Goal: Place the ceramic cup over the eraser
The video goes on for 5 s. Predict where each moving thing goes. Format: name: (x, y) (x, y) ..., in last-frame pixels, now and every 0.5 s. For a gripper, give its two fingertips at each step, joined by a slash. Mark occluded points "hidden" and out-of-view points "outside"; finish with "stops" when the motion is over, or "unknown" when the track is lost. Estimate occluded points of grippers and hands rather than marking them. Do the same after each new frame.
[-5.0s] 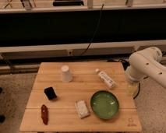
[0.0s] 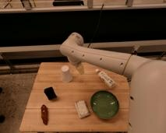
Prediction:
robot's right gripper: (82, 74)/(71, 62) (78, 73)/(66, 62) (73, 73)/(61, 63) (70, 73)/(58, 63) (70, 73)/(58, 64) (69, 74)/(58, 66) stops

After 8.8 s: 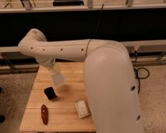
white ceramic cup: (57, 78) (57, 80) (61, 77) (60, 73) (54, 70) (48, 76) (44, 83) (45, 87) (47, 88) (49, 92) (50, 94)
robot's right gripper: (56, 73)/(55, 73) (55, 75)/(54, 74) (61, 72)/(60, 72) (59, 68)/(58, 68) (54, 65)/(53, 64) (45, 68)/(44, 68) (44, 77)/(42, 77) (43, 81)/(42, 81) (45, 82)/(43, 82) (48, 86)/(45, 85) (55, 91)/(42, 87)

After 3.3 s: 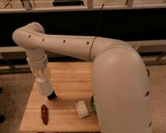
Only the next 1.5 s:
white ceramic cup: (45, 86) (46, 87) (48, 90) (50, 94)
robot's right gripper: (44, 80)/(42, 80) (44, 81)/(42, 81) (46, 84)/(45, 84) (52, 89)/(43, 87)

